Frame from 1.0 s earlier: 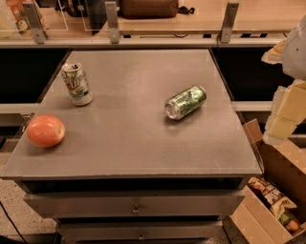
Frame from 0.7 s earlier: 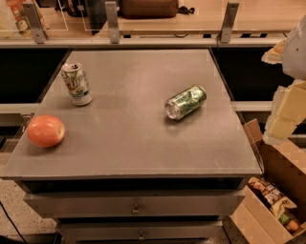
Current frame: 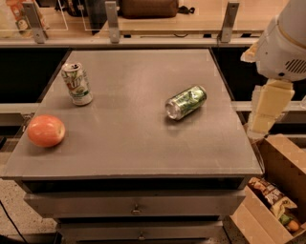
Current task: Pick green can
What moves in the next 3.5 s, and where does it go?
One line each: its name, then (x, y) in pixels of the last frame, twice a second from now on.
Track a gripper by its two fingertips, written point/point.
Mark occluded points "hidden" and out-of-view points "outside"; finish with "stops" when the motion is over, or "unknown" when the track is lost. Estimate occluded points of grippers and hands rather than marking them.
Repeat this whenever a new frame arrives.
green soda can: (185, 102) (185, 102) (185, 102) (185, 102) (185, 102) (185, 103) (188, 100) (191, 97)
robot gripper: (254, 138)/(242, 58) (238, 123)/(215, 55) (223, 113)/(193, 51) (214, 116)/(184, 60) (207, 122)/(175, 71) (192, 122)/(172, 86) (189, 116)/(175, 90) (191, 112)/(178, 87)

